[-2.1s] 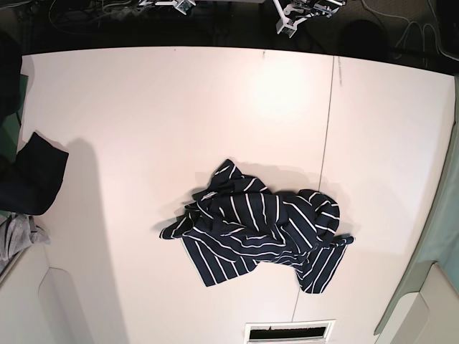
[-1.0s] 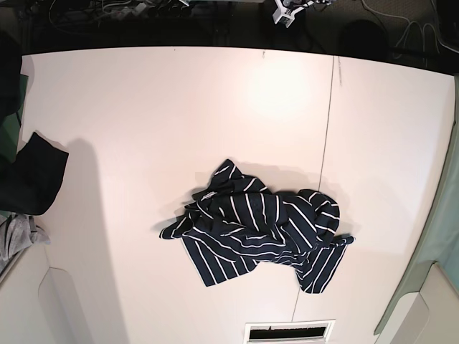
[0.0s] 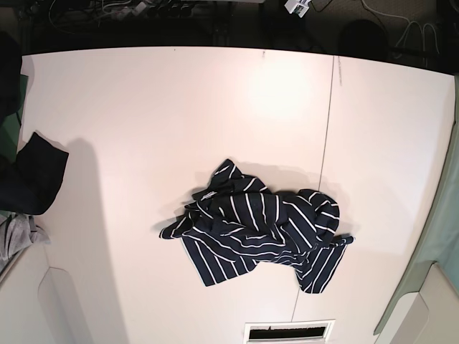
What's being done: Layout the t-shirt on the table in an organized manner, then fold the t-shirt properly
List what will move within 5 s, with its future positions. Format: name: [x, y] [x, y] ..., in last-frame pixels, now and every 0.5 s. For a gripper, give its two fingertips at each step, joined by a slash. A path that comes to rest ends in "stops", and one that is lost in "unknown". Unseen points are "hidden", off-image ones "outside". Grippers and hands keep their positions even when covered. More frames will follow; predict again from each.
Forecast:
navy white-striped t-shirt: [261, 228] [261, 228] [261, 228] [261, 228] [261, 228] [260, 228] [260, 231] [263, 229] [262, 202] [263, 219] [267, 235]
robot's left gripper: outside [343, 36]/[335, 34] [407, 103]/[397, 98] [385, 166]/[367, 155] [353, 212]/[335, 207] [324, 221]/[311, 220] [360, 258]/[359, 258] [381, 280]/[381, 280] [383, 240]/[382, 239] [388, 220]/[387, 219] [416, 270]/[415, 269]
robot's right gripper: outside outside [170, 62]/[150, 81] [209, 199]/[186, 208] [212, 226]/[189, 232] [221, 209]/[210, 213] [212, 243]/[211, 244] [182, 288]/[180, 289] [149, 249]/[147, 249] [168, 237]/[166, 238] [158, 290]/[133, 294]

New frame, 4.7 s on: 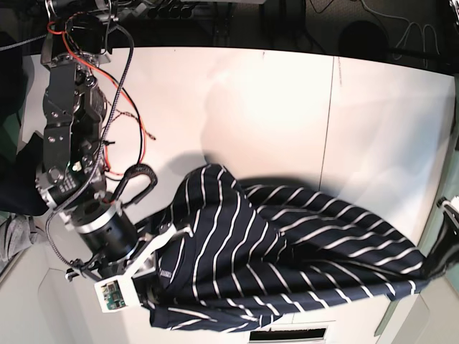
navy white-striped t-shirt: [265, 254] [268, 218] [271, 206] [273, 202] [265, 206] [243, 192] [231, 158] [231, 158] [231, 157] [231, 156] [232, 178]
robot's left gripper: [423, 271]/[422, 270] [354, 205]/[353, 205] [324, 133]/[319, 130] [325, 134]/[318, 130] [342, 177]/[341, 176] [346, 142]/[342, 138] [354, 154]/[339, 142] [360, 183]/[345, 177] [341, 168]/[327, 168] [311, 162]/[296, 158] [309, 172]/[308, 172]
robot's right gripper: [155, 304]/[153, 304] [167, 220]/[141, 224] [179, 195]/[153, 196] [213, 228]/[190, 227] [220, 283]/[218, 283] [136, 182]/[134, 182] [95, 190]/[69, 187] [190, 229]/[161, 237] [234, 186]/[209, 203] [255, 188]/[228, 207] [249, 209]/[247, 210]

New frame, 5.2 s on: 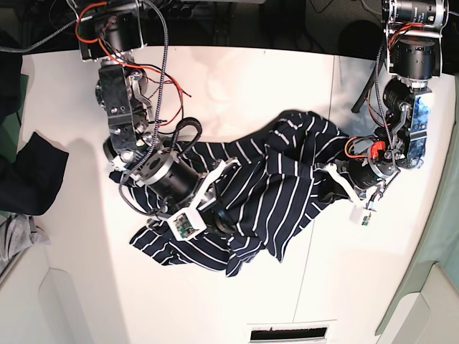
navy white-striped t-shirt: [232, 192] [216, 177] [214, 166] [214, 166] [216, 166] [228, 166] [242, 165] [251, 165] [250, 165] [250, 169] [252, 192]
robot's left gripper: [317, 201]/[316, 201] [327, 196]/[326, 196] [365, 207]/[354, 205] [355, 209]/[349, 208] [335, 204]/[323, 201] [394, 205]/[393, 205] [417, 193]/[416, 193] [425, 190]/[424, 190] [423, 188]/[413, 191] [410, 166]/[393, 171] [409, 173]/[408, 173]
robot's right gripper: [231, 237]/[230, 238] [195, 155]/[190, 158] [161, 183]/[131, 192] [138, 197]/[112, 197] [148, 184]/[133, 184] [132, 190]/[131, 190] [104, 201]/[92, 199] [139, 204]/[122, 201] [133, 174]/[115, 173] [130, 128]/[113, 125] [151, 155]/[150, 155]

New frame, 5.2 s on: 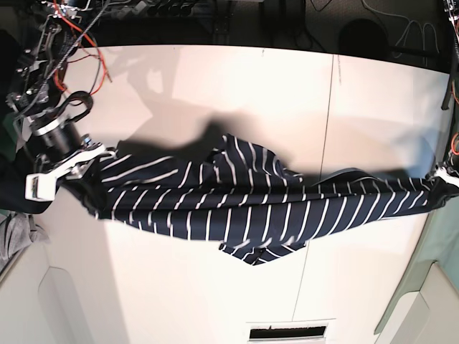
navy white-striped t-shirt: [252, 201] [250, 180] [250, 171] [251, 172] [261, 183] [269, 195] [268, 195] [268, 197] [268, 200] [261, 199] [250, 196]
robot's left gripper: [430, 209]/[429, 209] [413, 197]/[411, 197] [414, 167]/[401, 167] [416, 150]/[405, 152] [410, 181]/[409, 181] [404, 185]/[404, 186] [402, 177]/[402, 177] [404, 174]/[398, 174] [415, 157]/[405, 160] [405, 173]/[391, 180] [391, 173]/[390, 174]
robot's right gripper: [99, 210]/[98, 210] [91, 188]/[71, 186] [112, 107]/[93, 105] [170, 126]/[157, 126] [162, 187]/[161, 188] [192, 245]/[170, 244] [175, 189]/[154, 188] [210, 178]/[190, 178] [213, 209]/[212, 209] [173, 183]/[172, 184] [172, 183]/[170, 183]

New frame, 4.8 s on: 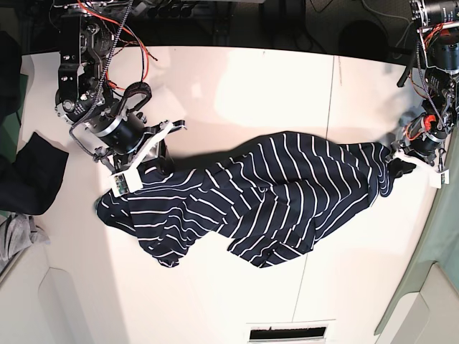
navy white-striped t-shirt: [255, 198] [242, 193] [224, 185] [224, 185] [217, 167] [214, 155] [214, 150] stops
robot's left gripper: [397, 174]/[387, 178] [430, 182]/[430, 183] [402, 144]/[386, 145] [376, 139]/[359, 140] [373, 131]/[372, 131] [376, 103]/[375, 103] [394, 102]/[382, 96] [403, 167]/[390, 163] [352, 195]/[339, 192] [327, 199]/[319, 198] [331, 206]/[316, 203]
robot's right gripper: [172, 182]/[171, 182] [130, 176]/[129, 176] [116, 152]/[115, 152] [118, 148]/[116, 148] [117, 132]/[116, 132] [102, 101]/[101, 101] [100, 111]/[84, 109] [80, 212]/[63, 209] [106, 237]/[92, 231] [137, 213]/[123, 210] [127, 217]/[113, 213]

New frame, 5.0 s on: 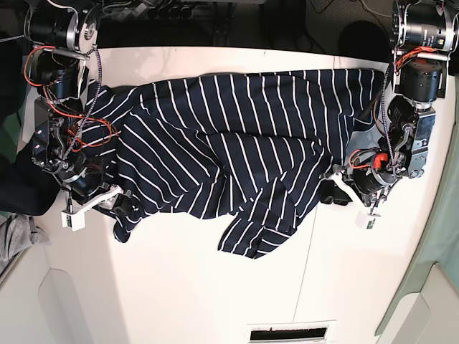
robot's left gripper: [331, 206]/[316, 203] [326, 206]/[317, 204] [310, 195]/[310, 195] [345, 202]/[344, 202] [333, 203]/[316, 199] [314, 188]/[313, 187] [353, 200]/[352, 200] [337, 204]/[336, 204] [232, 128]/[232, 126] [283, 190]/[272, 180] [359, 187]/[344, 184]
robot's right gripper: [127, 217]/[113, 213] [110, 230]/[89, 220] [130, 213]/[128, 213] [98, 222]/[96, 222] [101, 201]/[100, 201] stops

